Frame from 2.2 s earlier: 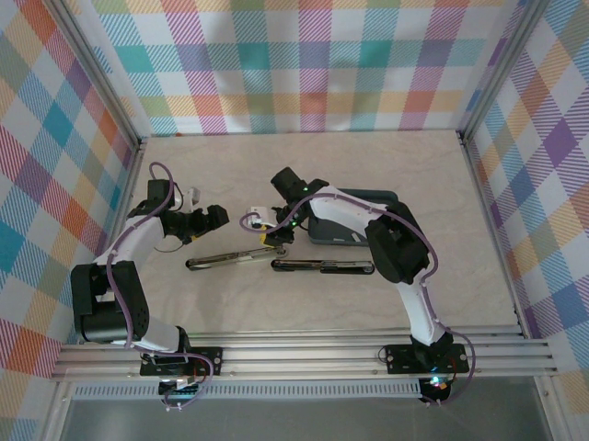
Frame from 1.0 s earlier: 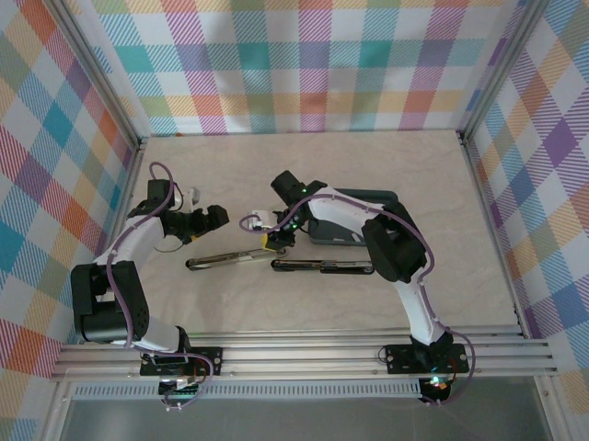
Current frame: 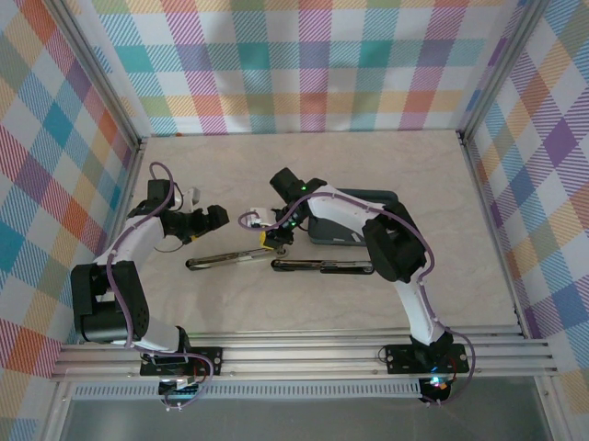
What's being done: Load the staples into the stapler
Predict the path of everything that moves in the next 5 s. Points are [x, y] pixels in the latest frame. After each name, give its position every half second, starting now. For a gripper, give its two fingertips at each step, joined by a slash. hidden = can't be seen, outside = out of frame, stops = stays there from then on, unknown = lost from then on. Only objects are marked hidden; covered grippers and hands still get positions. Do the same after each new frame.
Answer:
robot's left gripper: [205, 232]/[226, 221] [205, 232]/[226, 221] [205, 232]/[226, 221] [205, 232]/[226, 221] [205, 232]/[226, 221] [202, 225]/[221, 222] [204, 237]/[215, 253] [188, 254]/[193, 274] [189, 254]/[192, 274] [193, 253]/[195, 272] [194, 259]/[195, 271]
robot's right gripper: [263, 245]/[263, 242] [264, 248]/[264, 245] [265, 249]/[265, 246] [266, 250]/[265, 246] [265, 250]/[264, 244] [274, 234]/[275, 226] [283, 219]/[290, 213] [280, 220]/[288, 220] [277, 232]/[284, 233] [274, 235]/[282, 236] [279, 243]/[286, 244]

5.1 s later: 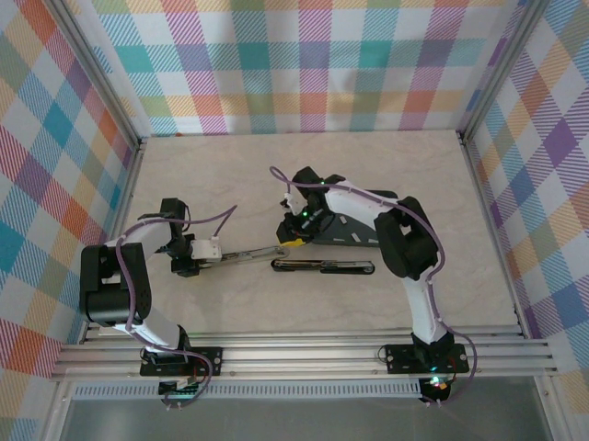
robot's left gripper: [194, 260]/[195, 271] [194, 262]/[194, 270] [192, 259]/[192, 267] [190, 251]/[190, 258] [187, 250]/[186, 257] [185, 255]/[185, 262] [185, 249]/[185, 256] [184, 250]/[184, 257] [184, 243]/[184, 250] [186, 245]/[186, 252] [192, 244]/[192, 252]

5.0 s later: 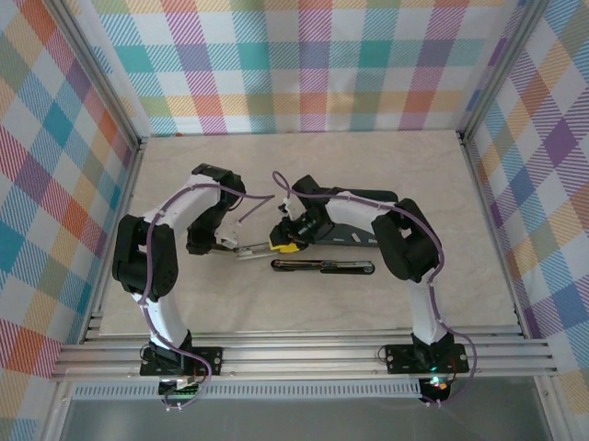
beige stapler: [245, 250] [246, 255] [247, 254] [246, 253] [247, 249] [248, 246] [251, 246] [253, 246] stops
robot's left gripper: [192, 245]/[192, 252] [191, 251]/[192, 258] [192, 250]/[192, 257] [192, 250]/[192, 257] [203, 236]/[203, 243] [221, 231]/[221, 238] [235, 230]/[236, 237] [251, 228]/[253, 235] [263, 227]/[264, 234] [269, 228]/[271, 235] [273, 229]/[274, 236]

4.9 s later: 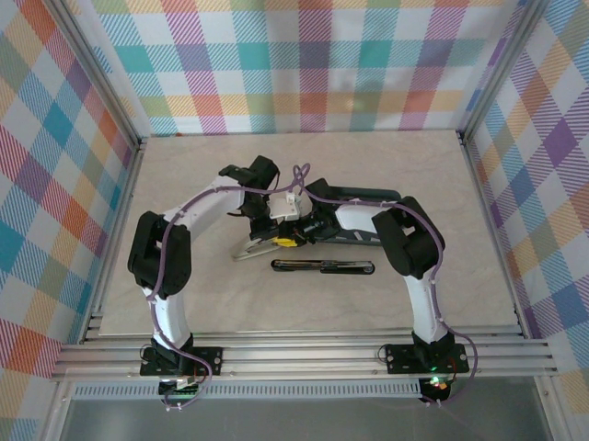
dark grey tray: [355, 216] [360, 214] [366, 210] stops
robot's left gripper: [273, 229]/[274, 236] [275, 233]/[276, 239] [276, 237]/[278, 243] [280, 229]/[284, 242] [251, 204]/[266, 216] [242, 216]/[258, 224] [242, 214]/[259, 222] [244, 214]/[261, 221] [245, 219]/[262, 225] [262, 221]/[274, 233] [283, 248]/[287, 264]
robot's right gripper: [275, 240]/[279, 243] [279, 239]/[284, 243] [292, 237]/[298, 242] [293, 236]/[301, 242] [272, 229]/[281, 234] [269, 238]/[278, 243] [268, 239]/[276, 243] [269, 240]/[274, 243] [269, 242]/[274, 245] [274, 234]/[286, 239] [328, 227]/[338, 234]

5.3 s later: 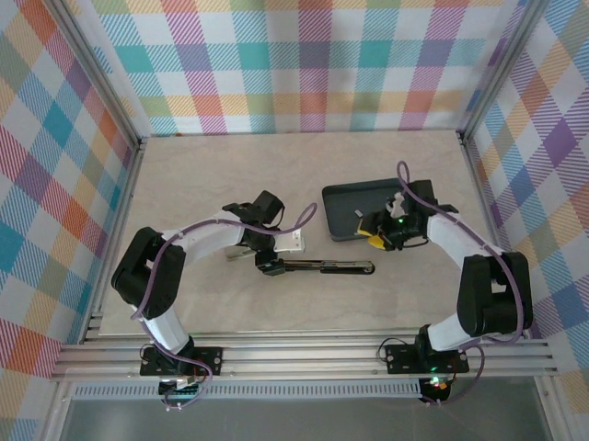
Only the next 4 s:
black stapler: [323, 266] [323, 266] [323, 266] [322, 267] [321, 268] [319, 268] [316, 267] [311, 265] [306, 262]
robot's left gripper: [281, 251]/[282, 270] [279, 254]/[279, 272] [277, 260]/[276, 274] [276, 263]/[275, 272] [275, 264]/[275, 271] [275, 264]/[274, 271] [267, 260]/[267, 267] [266, 245]/[265, 253] [278, 238]/[278, 246]
robot's right gripper: [359, 231]/[368, 240] [372, 253]/[383, 262] [368, 257]/[376, 264] [364, 260]/[371, 265] [362, 260]/[371, 268] [364, 264]/[371, 270] [358, 266]/[363, 270] [346, 266]/[352, 269] [341, 263]/[347, 266]

